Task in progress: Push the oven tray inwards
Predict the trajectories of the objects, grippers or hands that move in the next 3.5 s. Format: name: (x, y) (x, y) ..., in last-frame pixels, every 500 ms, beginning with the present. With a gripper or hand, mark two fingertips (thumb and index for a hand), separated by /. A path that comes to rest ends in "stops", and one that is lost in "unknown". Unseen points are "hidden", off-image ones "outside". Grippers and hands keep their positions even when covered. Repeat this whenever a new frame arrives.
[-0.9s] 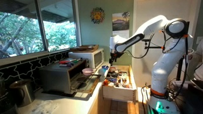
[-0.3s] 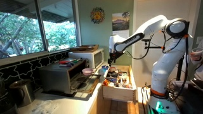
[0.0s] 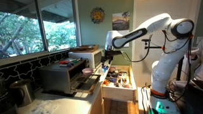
wire oven tray: (84, 77) (84, 77) (84, 77) (84, 77) (84, 77) (82, 77) (77, 76) (72, 75)
pink bowl: (88, 72) (88, 72) (88, 72) (88, 72) (88, 72) (86, 71) (82, 71) (77, 70)
human hand: (189, 53)/(186, 55) (195, 58)/(191, 61) (192, 57)/(188, 60) (189, 58)/(185, 60) (188, 60)/(184, 63) (187, 62)/(183, 65) (188, 62)/(183, 65) (189, 59)/(184, 62)
gripper: (109, 64)/(103, 66) (106, 62)/(100, 64) (107, 69)/(103, 72) (106, 71)/(102, 74) (100, 77)/(96, 80) (94, 75)/(90, 79) (88, 75)/(83, 78) (82, 73)/(76, 76)

